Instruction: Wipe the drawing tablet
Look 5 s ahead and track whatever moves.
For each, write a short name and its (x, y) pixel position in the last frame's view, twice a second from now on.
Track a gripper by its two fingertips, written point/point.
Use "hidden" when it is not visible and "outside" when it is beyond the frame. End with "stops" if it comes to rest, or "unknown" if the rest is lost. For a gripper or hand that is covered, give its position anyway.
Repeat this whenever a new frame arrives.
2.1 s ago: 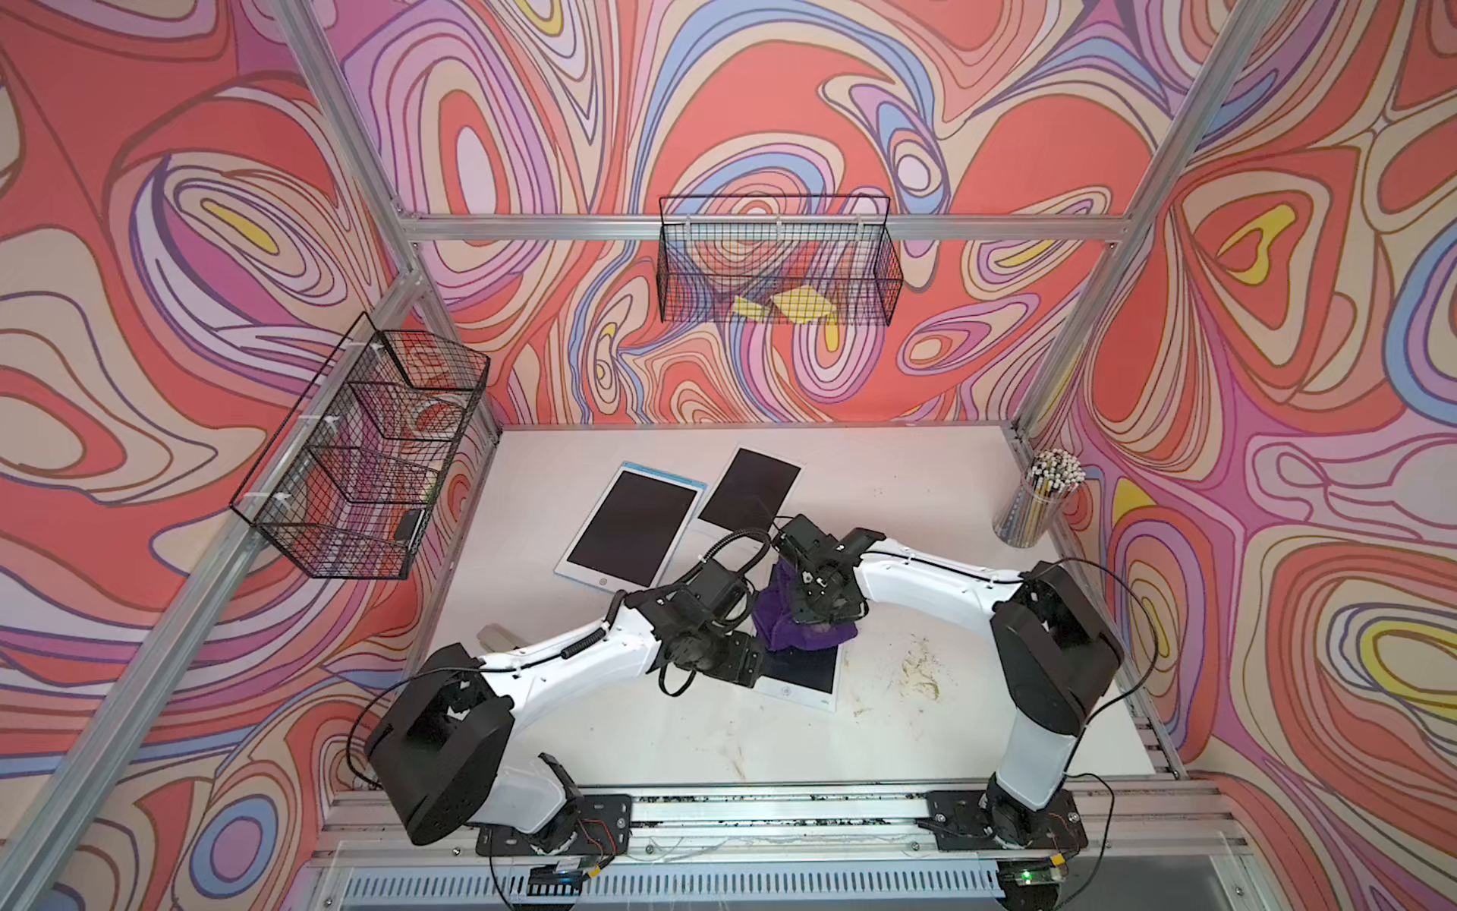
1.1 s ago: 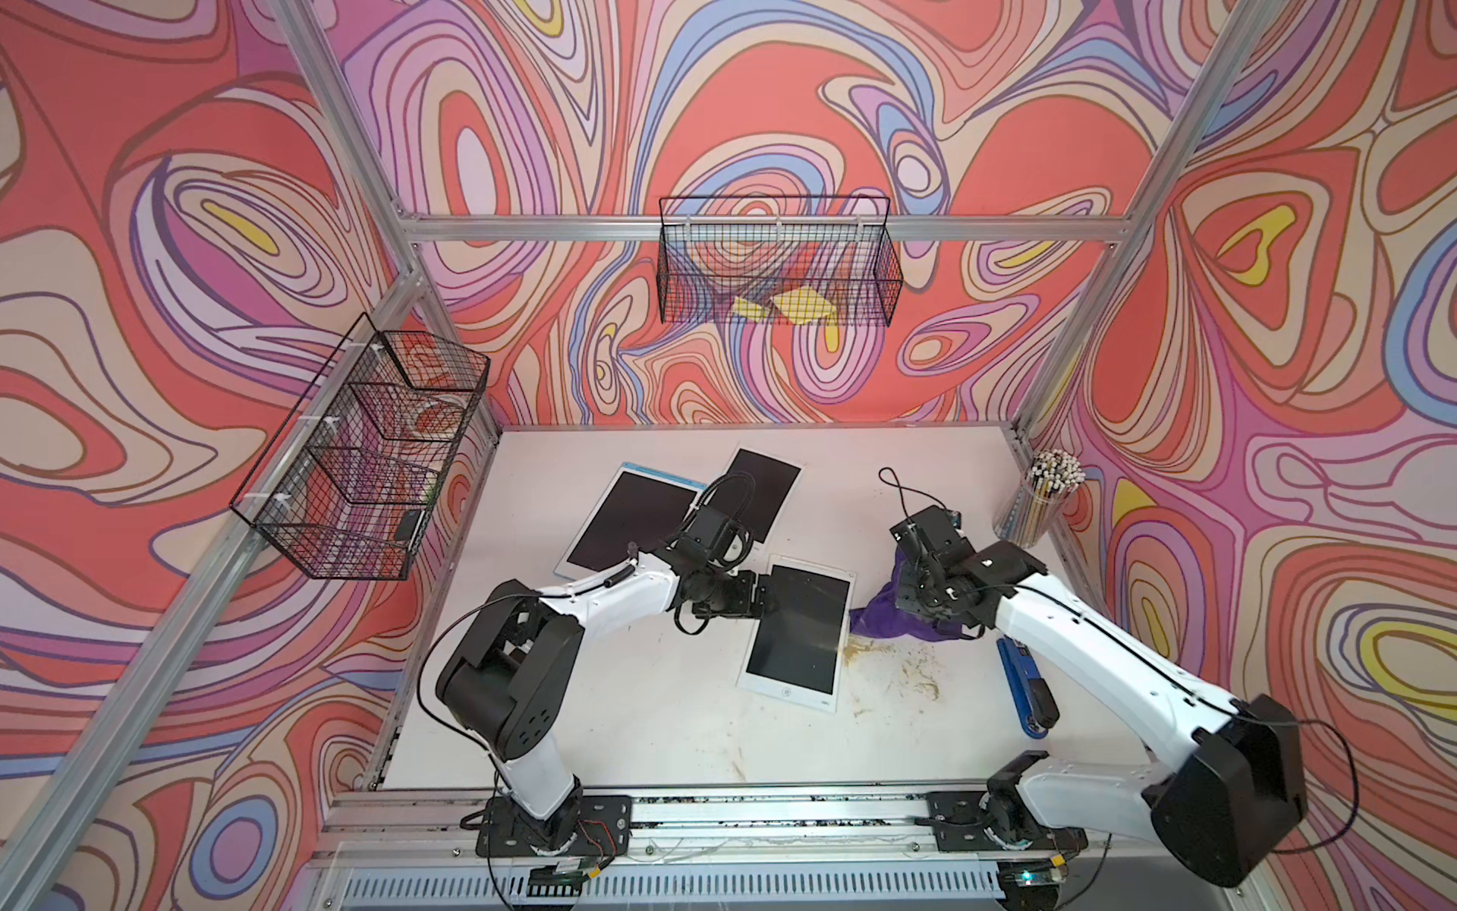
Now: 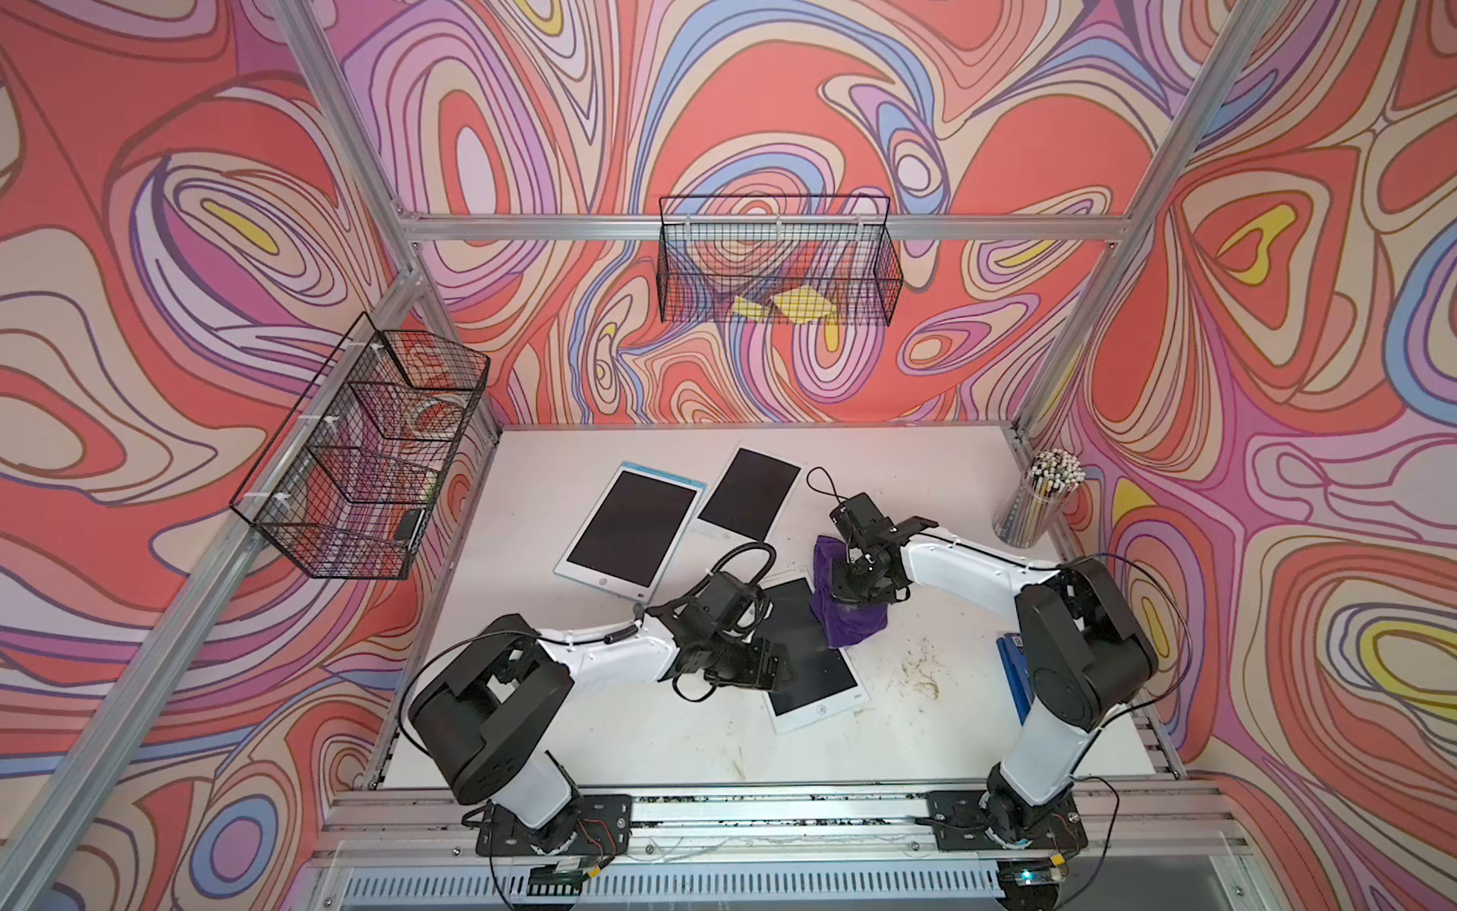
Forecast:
purple cloth: (847, 594) (804, 580) (841, 561) (870, 567) (870, 584) (872, 587) (873, 589) (870, 601) (871, 599) (867, 591) (795, 613)
white-framed drawing tablet: (797, 649) (769, 667) stops
robot's left gripper: (754, 678)/(795, 681) (755, 717)/(798, 722) (739, 708)/(786, 717) (712, 603)/(750, 609) (703, 604)/(742, 615) (688, 607)/(716, 614) (687, 626)/(710, 632) stops
robot's right gripper: (841, 596)/(845, 597) (783, 590)/(786, 590) (862, 541)/(866, 542) (859, 563)/(898, 567) (843, 579)/(895, 576) (865, 590)/(879, 589) (872, 597)/(877, 597) (854, 606)/(891, 608) (858, 610)/(886, 610) (870, 578)/(874, 578) (780, 604)/(784, 604)

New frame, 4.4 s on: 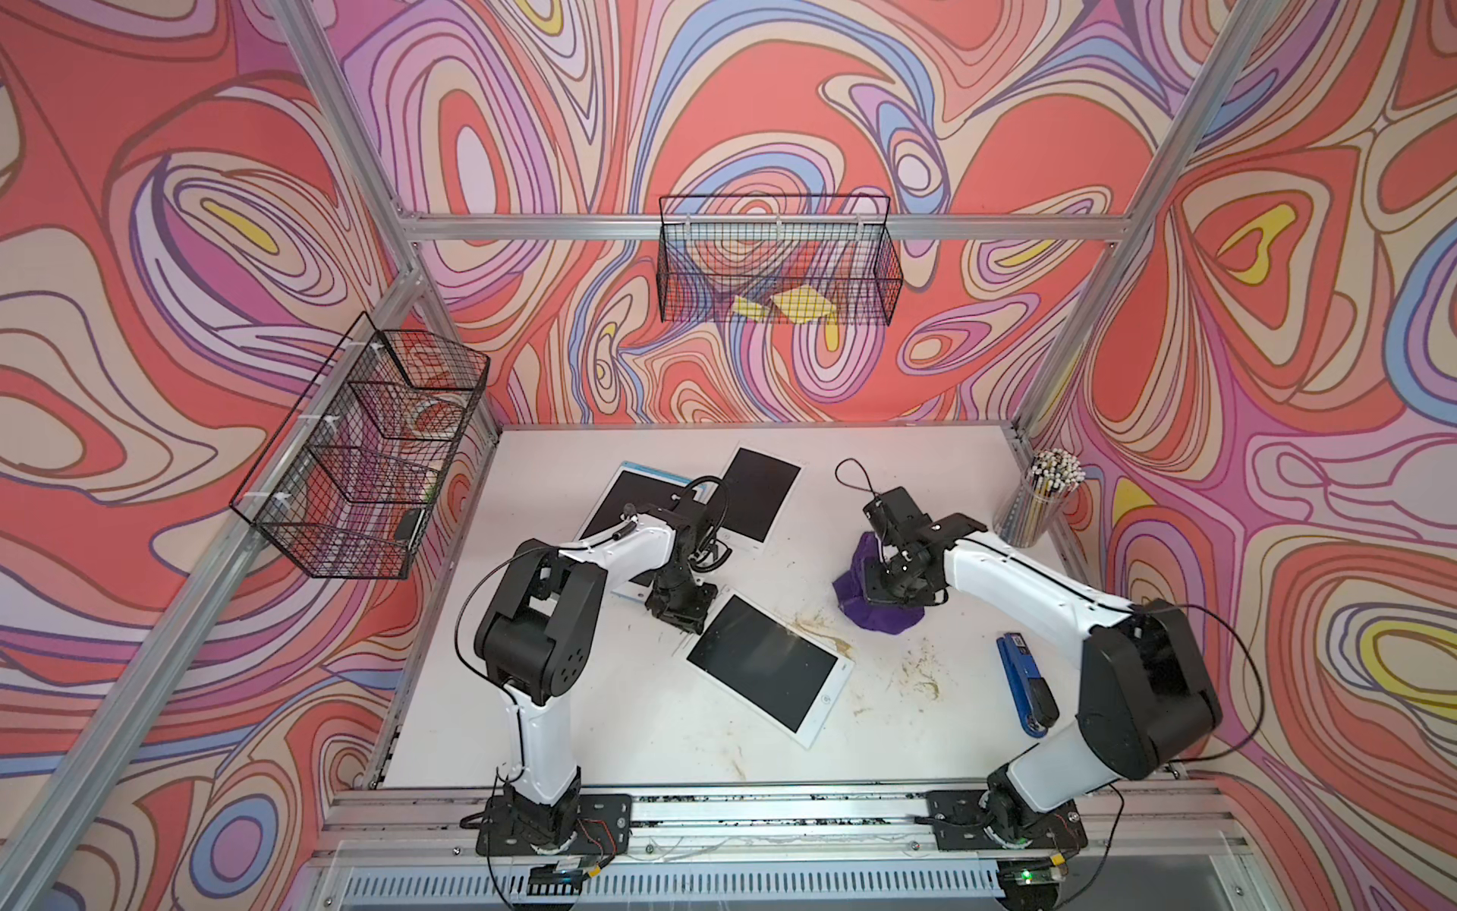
purple cloth: (877, 588) (805, 610) (740, 632) (780, 646) (851, 618) (762, 624) (723, 652) (759, 688) (890, 623) (805, 624) (788, 685)
robot's right gripper: (876, 595)/(880, 596) (788, 597)/(792, 597) (731, 640)/(736, 640) (748, 647)/(754, 648) (889, 621)/(894, 623) (758, 629)/(763, 629) (716, 650)/(721, 649) (751, 703)/(756, 703) (904, 639)/(910, 641) (803, 631)/(807, 633) (785, 679)/(809, 693)

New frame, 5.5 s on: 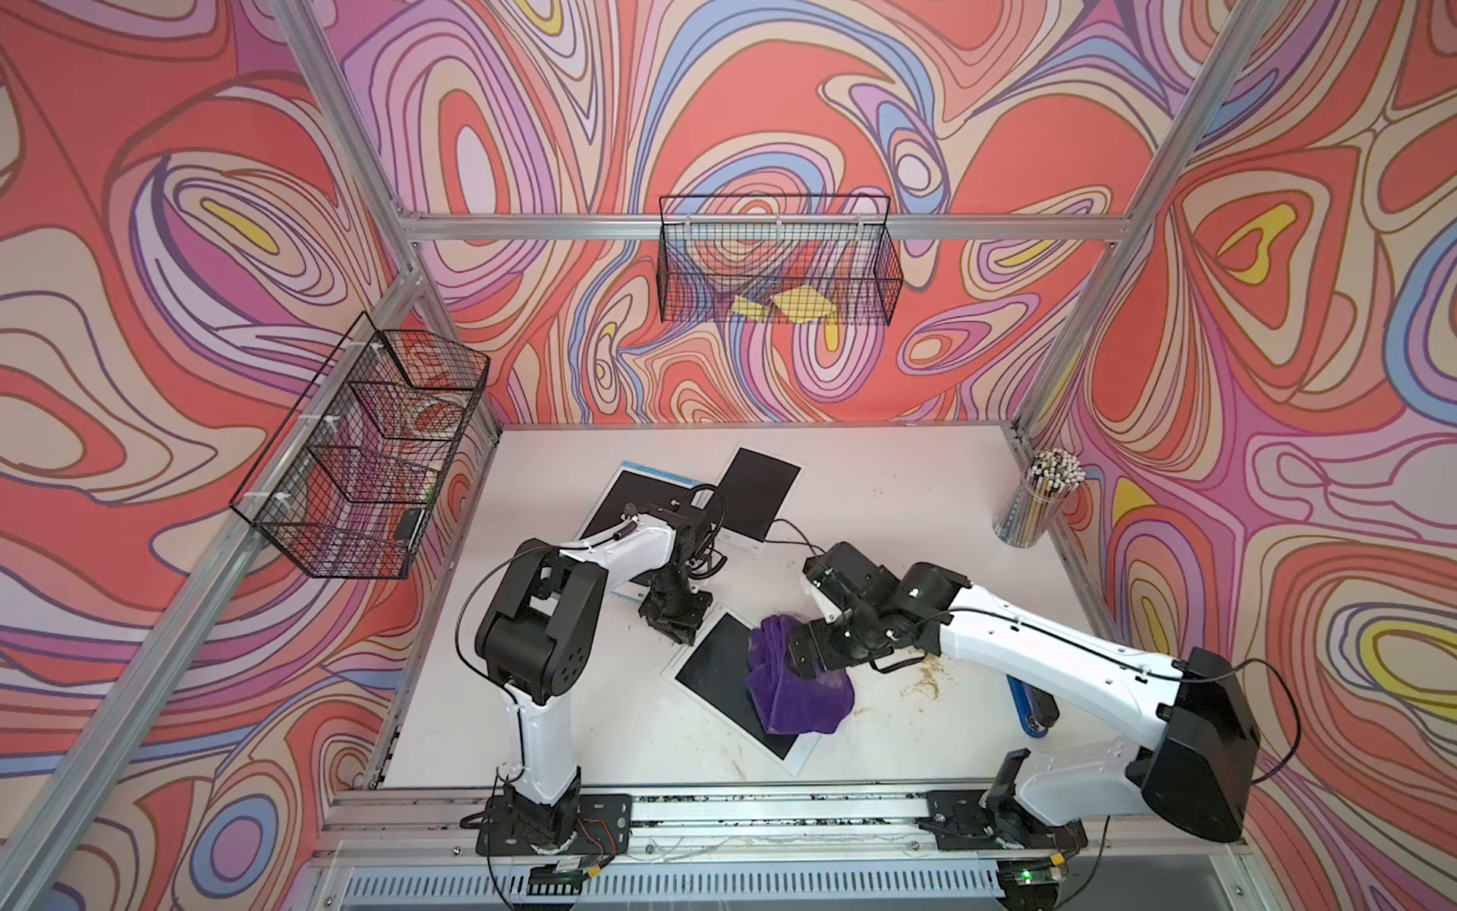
purple cloth: (797, 679) (801, 681) (792, 683) (754, 674) (717, 694) (727, 688) (737, 681) (734, 676) (715, 674) (723, 673) (758, 637)
robot's right gripper: (789, 663)/(843, 648) (783, 714)/(831, 675) (782, 719)/(807, 701) (769, 696)/(776, 691) (712, 717)/(720, 714) (815, 694)/(823, 694) (817, 635)/(825, 635) (725, 671)/(732, 671) (707, 678)/(715, 678) (688, 745)/(695, 746) (755, 650)/(761, 652)

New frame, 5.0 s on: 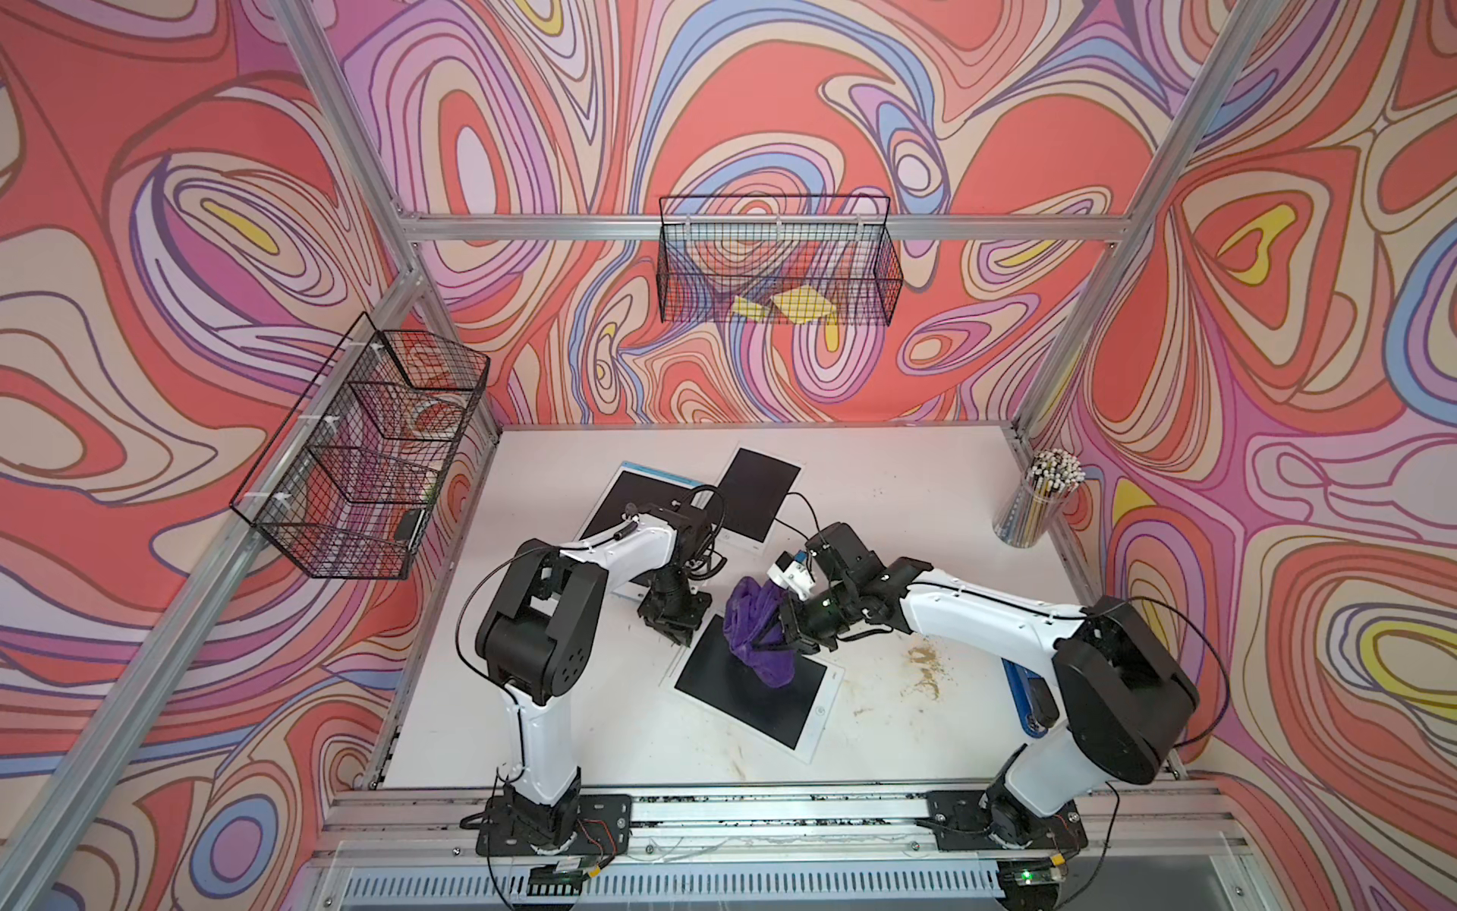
purple cloth: (760, 631) (721, 724) (733, 678) (760, 698) (718, 701) (748, 670) (721, 679) (781, 630) (799, 667) (728, 729) (773, 692)
robot's right gripper: (755, 647)/(761, 649) (729, 735)/(735, 735) (727, 703)/(732, 703) (758, 730)/(764, 730) (727, 708)/(732, 708) (748, 684)/(754, 684) (697, 724)/(703, 724) (770, 643)/(776, 644) (795, 687)/(801, 687) (723, 755)/(729, 752) (798, 705)/(805, 705)

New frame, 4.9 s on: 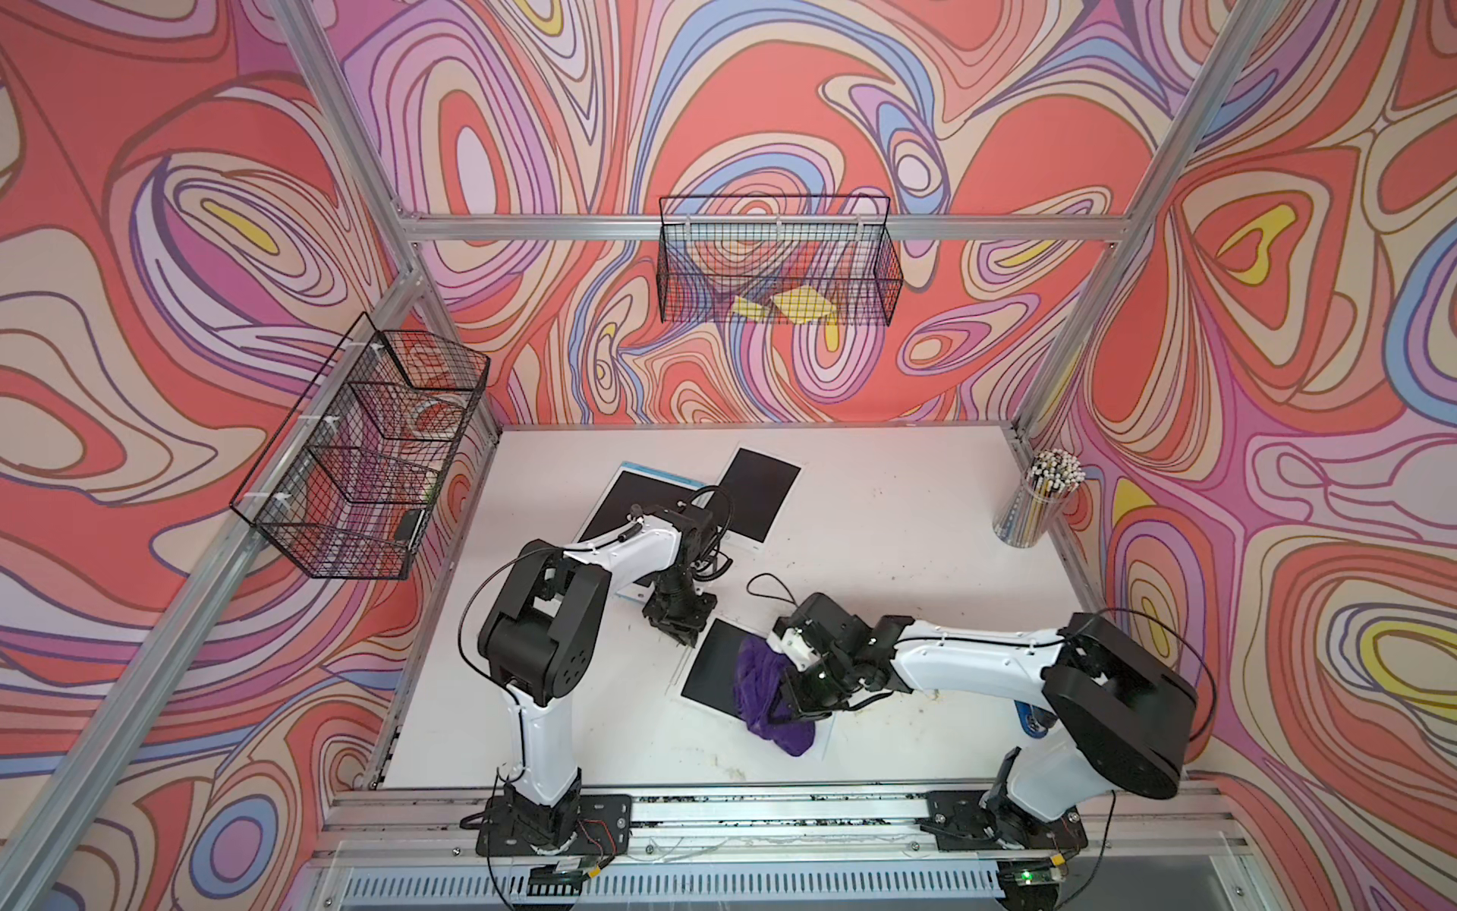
purple cloth: (772, 697) (776, 674) (738, 681) (793, 675) (880, 628) (899, 628) stops
robot's left gripper: (686, 642)/(694, 644) (686, 642)/(694, 644) (686, 642)/(694, 644) (686, 642)/(694, 644) (687, 642)/(694, 644) (691, 619)/(701, 621) (702, 630)/(720, 629) (684, 655)/(708, 649) (689, 653)/(712, 643) (699, 654)/(719, 644) (681, 641)/(706, 633)
robot's right gripper: (772, 720)/(778, 720) (831, 654)/(838, 655) (734, 705)/(741, 704) (780, 700)/(786, 702) (883, 620)/(892, 621) (893, 626)/(915, 628) (842, 631)/(895, 625) (826, 703)/(866, 708) (823, 710)/(859, 724) (796, 697)/(828, 712) (789, 674)/(819, 688)

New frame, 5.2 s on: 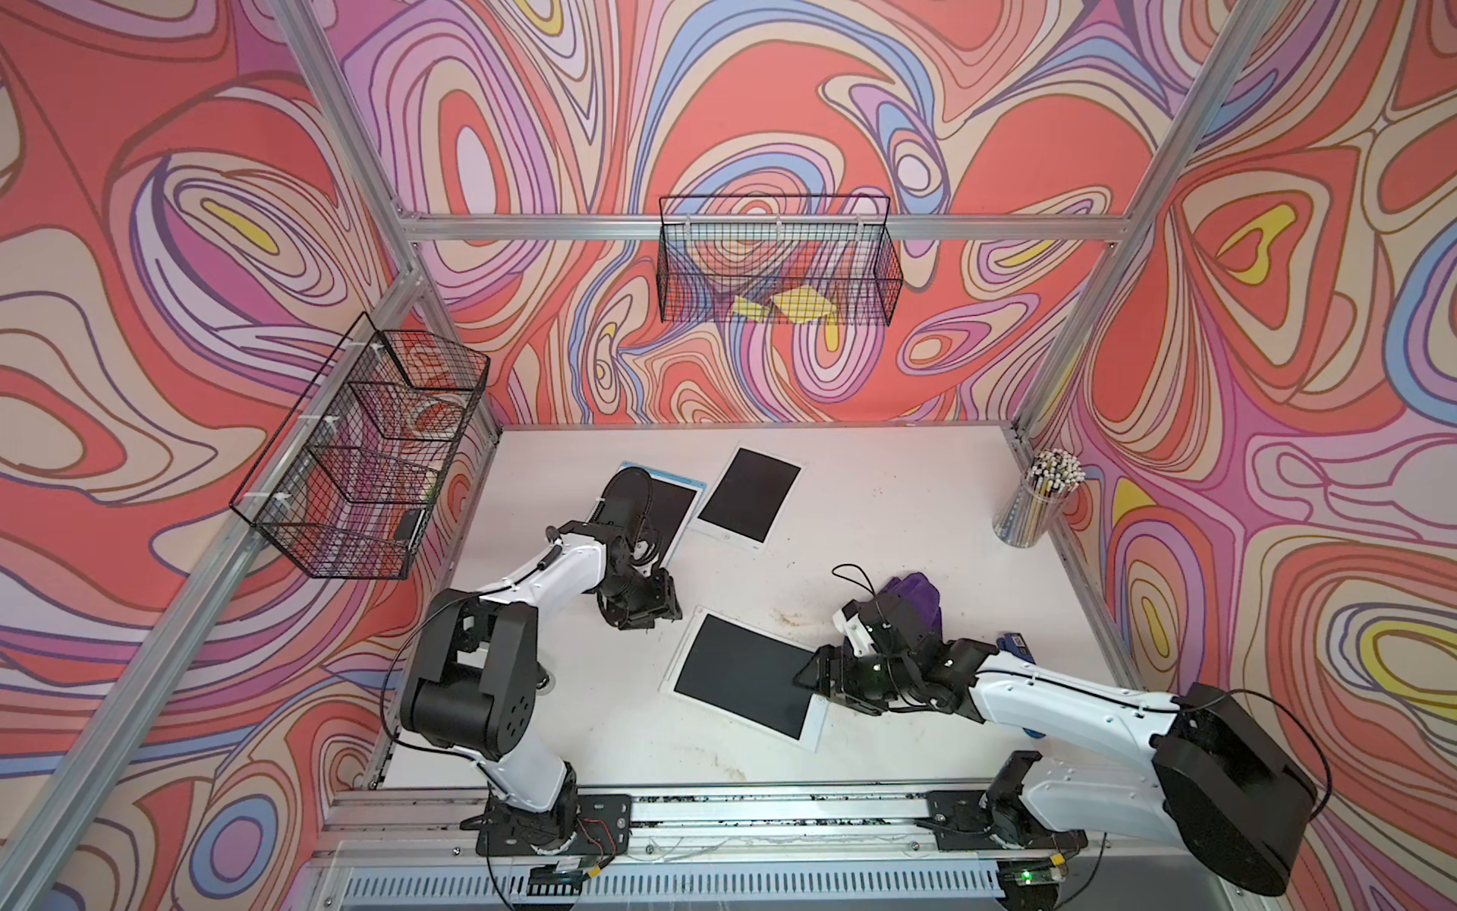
white-framed drawing tablet: (749, 676) (753, 672) (755, 662) (761, 646) (767, 628) (761, 627) (771, 608) (776, 590) (765, 590) (769, 606) (765, 608)
robot's left gripper: (656, 624)/(682, 617) (666, 657)/(691, 649) (676, 657)/(700, 647) (694, 650)/(717, 639) (696, 646)/(720, 635) (701, 614)/(726, 605) (745, 615)/(769, 635) (756, 618)/(772, 652) (758, 609)/(768, 632) (763, 611)/(766, 618) (773, 615)/(773, 616)
robot's right gripper: (794, 682)/(826, 696) (807, 699)/(841, 713) (785, 682)/(815, 696) (789, 652)/(815, 663) (788, 636)/(803, 642) (791, 629)/(797, 631) (809, 611)/(810, 611) (812, 593)/(814, 595) (805, 590)/(805, 591) (800, 575)/(811, 596) (852, 540)/(862, 563)

